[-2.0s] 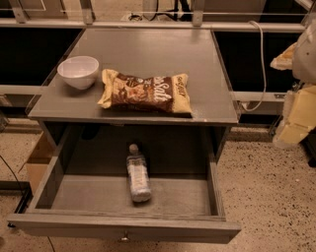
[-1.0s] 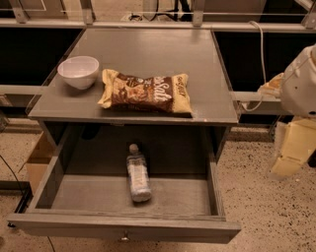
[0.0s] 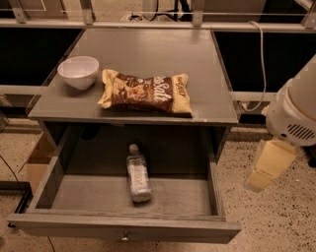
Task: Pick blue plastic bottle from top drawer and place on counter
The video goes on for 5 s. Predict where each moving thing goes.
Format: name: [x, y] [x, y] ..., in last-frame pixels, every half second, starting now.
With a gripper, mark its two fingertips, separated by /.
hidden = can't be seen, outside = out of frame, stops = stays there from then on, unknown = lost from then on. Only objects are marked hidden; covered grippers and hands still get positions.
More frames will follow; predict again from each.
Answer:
robot gripper with yellow fingers: [248, 188]/[262, 112] [238, 190]/[262, 122] [228, 190]/[257, 123] [211, 195]/[244, 130] [194, 199]/[232, 136] [182, 202]/[223, 141] [179, 202]/[221, 143] [169, 199]/[217, 146] [163, 197]/[215, 147] [147, 193]/[205, 152] [137, 192]/[196, 157]

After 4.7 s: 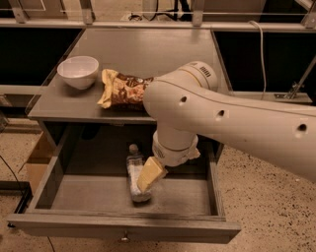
robot gripper with yellow fingers: [141, 190]/[199, 155] [136, 193]/[194, 158] [133, 194]/[191, 161] [131, 194]/[188, 165] [127, 190]/[185, 169] [129, 194]/[186, 175] [130, 198]/[187, 181] [128, 200]/[186, 185] [120, 196]/[179, 183] [117, 194]/[172, 183] [124, 194]/[166, 186]

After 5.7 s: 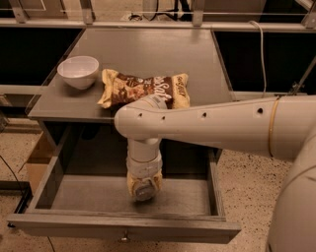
clear blue plastic bottle: [143, 175] [143, 175] [145, 175] [142, 164] [141, 161] stops
robot gripper with yellow fingers: [133, 195]/[159, 190] [134, 195]/[158, 190] [134, 194]/[160, 188] [161, 189]/[171, 187] [170, 188]/[175, 187] [170, 188]/[175, 187] [165, 190]/[180, 187] [145, 190]/[200, 178] [136, 188]/[204, 178] [133, 185]/[199, 181] [129, 182]/[194, 181]

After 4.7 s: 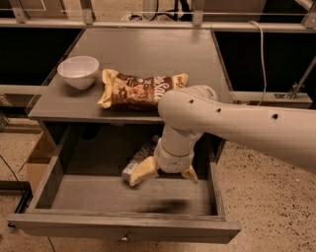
robot gripper with yellow fingers: [131, 185]/[197, 182] [127, 181]/[193, 180] [123, 178]/[189, 178] [124, 174]/[189, 177] [126, 163]/[190, 176] [124, 164]/[186, 177] [121, 164]/[182, 178] [111, 165]/[170, 177] [108, 165]/[167, 177] [102, 163]/[159, 174] [106, 160]/[161, 172]

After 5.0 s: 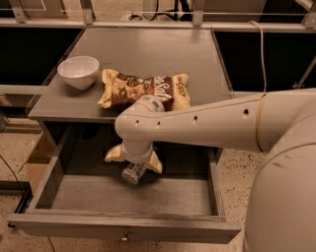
clear blue plastic bottle: [141, 161] [140, 161] [138, 160] [137, 160] [136, 160] [138, 159] [143, 155] [150, 159] [159, 165] [163, 168] [171, 176]
robot gripper with yellow fingers: [106, 160]/[161, 172] [110, 162]/[157, 172] [119, 164]/[146, 171] [121, 165]/[145, 171] [121, 165]/[144, 171] [123, 163]/[146, 170] [128, 159]/[153, 166] [133, 164]/[160, 171] [141, 169]/[169, 177] [145, 172]/[174, 180] [151, 178]/[183, 189]

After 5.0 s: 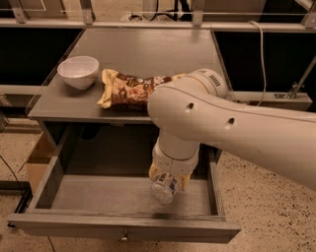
clear blue plastic bottle: [171, 176] [184, 179] [198, 164] [217, 152] [220, 147] [212, 138] [198, 120] [204, 111] [214, 96] [204, 92] [185, 85]
robot gripper with yellow fingers: [151, 178]/[183, 189] [163, 181]/[197, 194] [177, 167]/[211, 182] [196, 154]/[230, 171] [199, 149]/[233, 166] [192, 141]/[225, 156] [177, 124]/[210, 136] [184, 115]/[216, 128] [193, 100]/[226, 112] [185, 96]/[216, 107] [166, 91]/[196, 99]

